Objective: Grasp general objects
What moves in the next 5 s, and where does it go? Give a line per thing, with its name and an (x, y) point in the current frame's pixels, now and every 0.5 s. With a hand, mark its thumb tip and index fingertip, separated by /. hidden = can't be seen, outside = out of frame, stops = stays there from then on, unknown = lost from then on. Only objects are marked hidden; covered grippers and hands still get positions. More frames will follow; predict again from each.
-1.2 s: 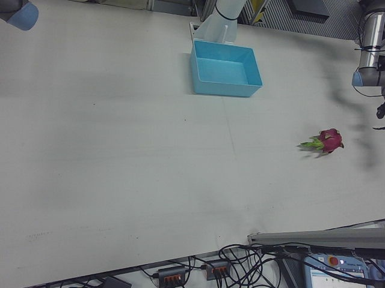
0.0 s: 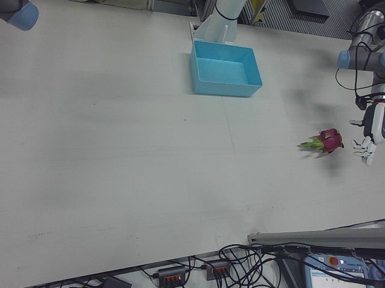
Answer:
pink dragon fruit: (326, 141) (326, 141) (326, 141) (326, 141) (326, 141) (326, 141) (325, 141) (324, 140) (320, 135) (303, 117) (287, 99)
five-fingered robot hand: (350, 122)/(353, 141) (351, 121)/(356, 139) (350, 120)/(357, 137) (336, 120)/(340, 136) (330, 121)/(333, 138) (327, 124)/(330, 141) (325, 126)/(326, 144) (323, 126)/(324, 145) (318, 123)/(318, 141) (304, 106)/(300, 118) (290, 89)/(283, 96)

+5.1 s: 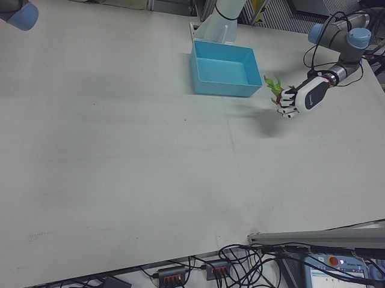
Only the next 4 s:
pink dragon fruit: (285, 97) (266, 69) (250, 45) (247, 41) (233, 50) (215, 64) stops
five-fingered robot hand: (289, 87)/(281, 94) (272, 61)/(261, 65) (258, 37)/(244, 39) (257, 31)/(245, 28) (255, 32)/(243, 26) (255, 38)/(243, 30) (277, 68)/(262, 64) outside outside

